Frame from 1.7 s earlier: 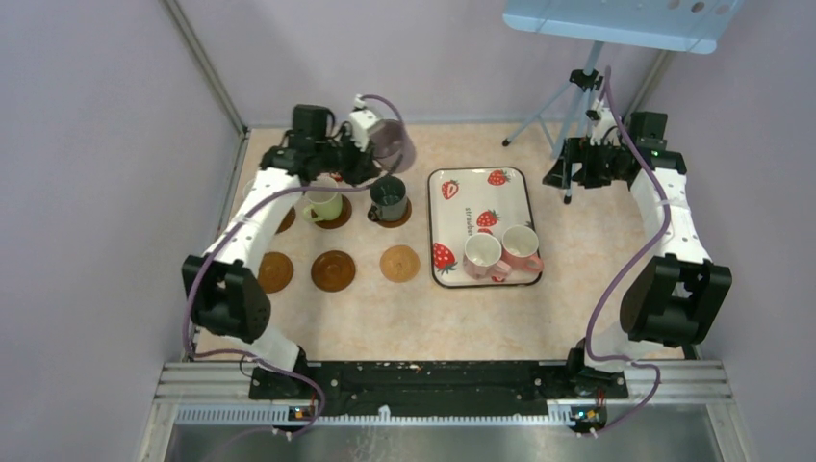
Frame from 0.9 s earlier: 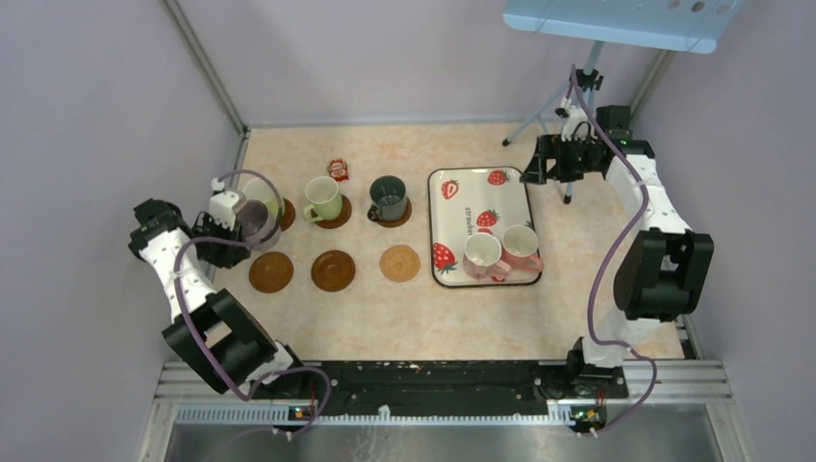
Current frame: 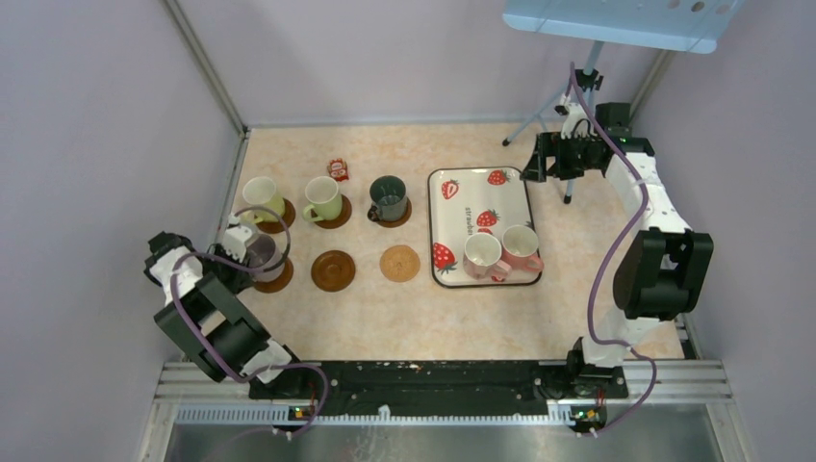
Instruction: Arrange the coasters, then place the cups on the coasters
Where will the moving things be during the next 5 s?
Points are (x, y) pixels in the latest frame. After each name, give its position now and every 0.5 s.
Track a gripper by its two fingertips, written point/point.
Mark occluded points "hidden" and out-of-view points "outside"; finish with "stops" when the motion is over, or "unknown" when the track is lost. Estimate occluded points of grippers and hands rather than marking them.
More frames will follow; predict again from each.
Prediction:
robot's left gripper: (249, 280)/(253, 283) (253, 286)/(256, 288) (252, 285)/(258, 289) (249, 282)/(257, 288) (252, 288)/(265, 297) (219, 263)/(246, 281) (287, 180)/(310, 204) (411, 205)/(427, 233) (444, 238)/(463, 265) (444, 240)/(466, 264) (441, 232)/(465, 254)
robot's right gripper: (520, 176)/(545, 173) (520, 177)/(545, 173) (521, 177)/(545, 173) (521, 179)/(545, 176) (521, 179)/(545, 176) (521, 179)/(546, 176) (521, 181)/(546, 178) (534, 193)/(560, 188) (541, 213)/(567, 207) stops

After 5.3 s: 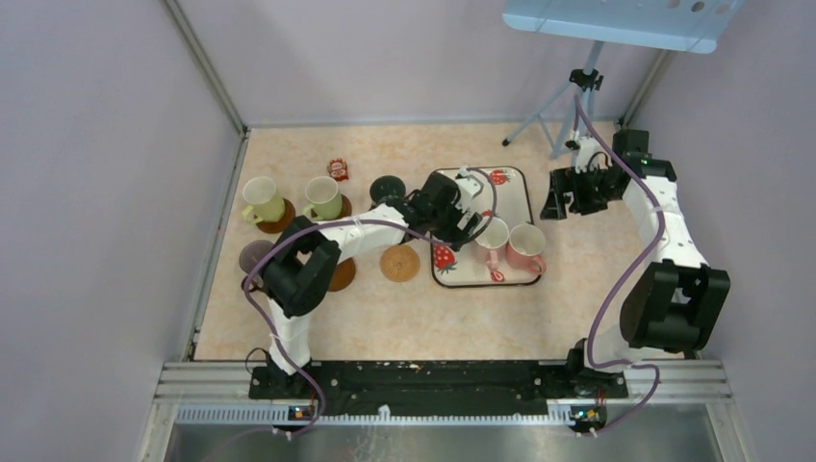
light pink mug: (491, 243) (490, 241) (490, 241) (490, 241) (490, 240) (489, 238) (466, 231) (416, 228) (365, 233) (329, 250) (326, 259)
robot's left gripper: (441, 219)/(465, 240) (429, 217)/(453, 237) (466, 249)/(489, 274) (469, 241)/(497, 261) (459, 239)/(475, 251) (469, 247)/(477, 255) (454, 243)/(458, 246) (403, 223)/(406, 226) (349, 248)/(352, 251) (317, 269)/(321, 272) (312, 278)/(316, 281)

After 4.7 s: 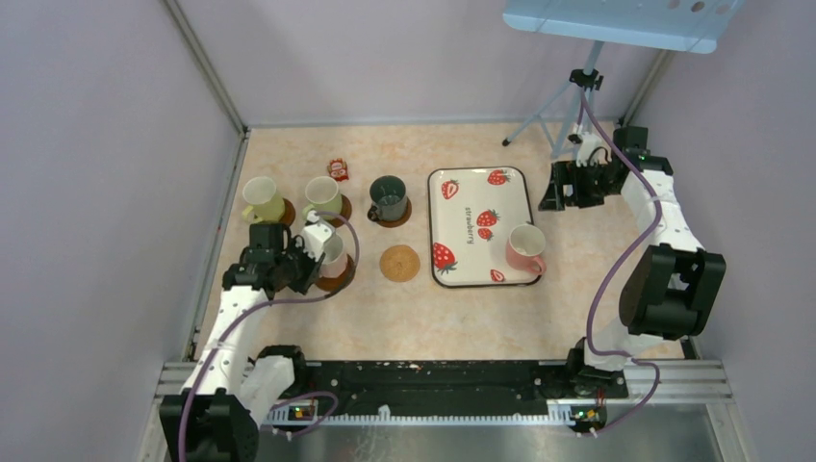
robot's left gripper: (314, 275)/(318, 277) (313, 277)/(316, 280) (313, 275)/(319, 279) (307, 275)/(320, 286) (311, 276)/(317, 282) (313, 279)/(318, 283) (313, 278)/(319, 283) (299, 268)/(324, 290) (302, 182)/(331, 204) (368, 174)/(393, 198) (375, 181)/(401, 201)
robot's right gripper: (539, 207)/(565, 204) (537, 207)/(563, 203) (537, 207)/(563, 203) (537, 206)/(563, 203) (537, 206)/(562, 203) (537, 205)/(562, 202) (537, 204)/(563, 201) (537, 204)/(562, 201) (540, 207)/(565, 202) (556, 253)/(574, 245) (540, 269)/(559, 252)

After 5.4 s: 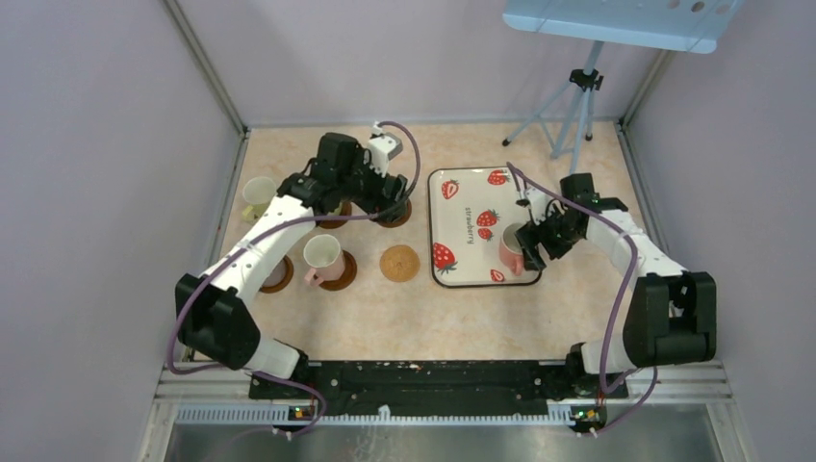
salmon pink mug: (516, 249) (514, 249) (513, 248) (514, 246) (516, 242) (516, 237) (494, 229) (439, 221) (408, 233) (396, 249) (396, 253)
robot's left gripper: (382, 191)/(407, 211) (429, 217)/(450, 241) (474, 250)/(489, 279) (497, 250)/(514, 278) (495, 241)/(510, 260) (492, 243)/(503, 257) (477, 249)/(479, 252) (430, 234)/(433, 236) (389, 259)/(392, 261) (385, 267)/(388, 269) (384, 272)/(388, 274)
robot's right gripper: (526, 267)/(547, 249) (514, 269)/(537, 253) (520, 262)/(545, 247) (551, 222)/(579, 215) stops

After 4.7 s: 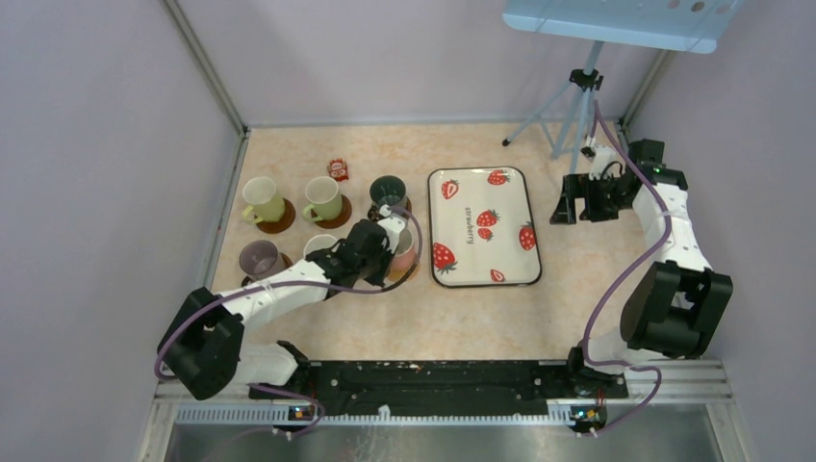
strawberry-print tray: (485, 227) (485, 227) (485, 227) (485, 227) (485, 227) (485, 227) (485, 227) (487, 230) (495, 240) (490, 227) (490, 227)
robot's left gripper: (385, 270)/(388, 272) (380, 269)/(392, 276) (368, 255)/(397, 274) (373, 210)/(404, 232) (383, 159)/(413, 175) (317, 145)/(347, 151) (312, 140)/(343, 148) (312, 139)/(344, 147) (313, 145)/(344, 153) stops
robot's right gripper: (552, 220)/(580, 218) (552, 220)/(580, 218) (552, 217)/(580, 215) (536, 217)/(562, 212) (513, 207)/(537, 199) (508, 204)/(534, 196) (518, 221)/(535, 215) (531, 221)/(533, 220) (540, 225)/(541, 225) stops

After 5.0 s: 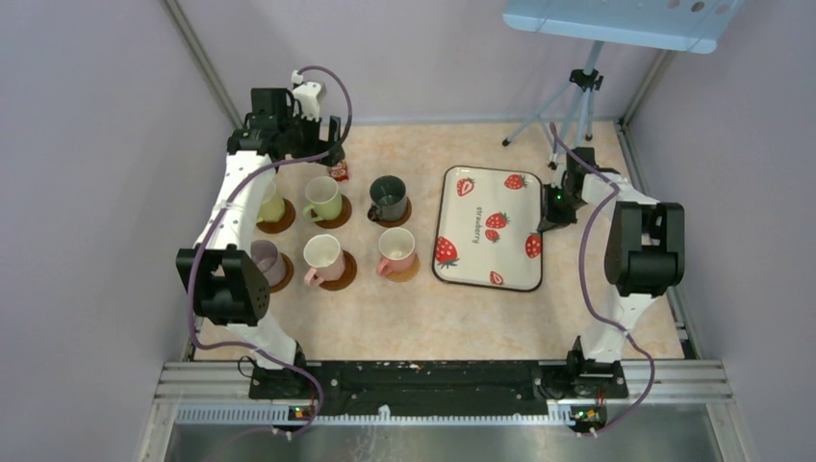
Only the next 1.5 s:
robot's right gripper: (541, 230)/(542, 230) (542, 231)/(544, 231) (536, 210)/(560, 210) (510, 190)/(535, 184)

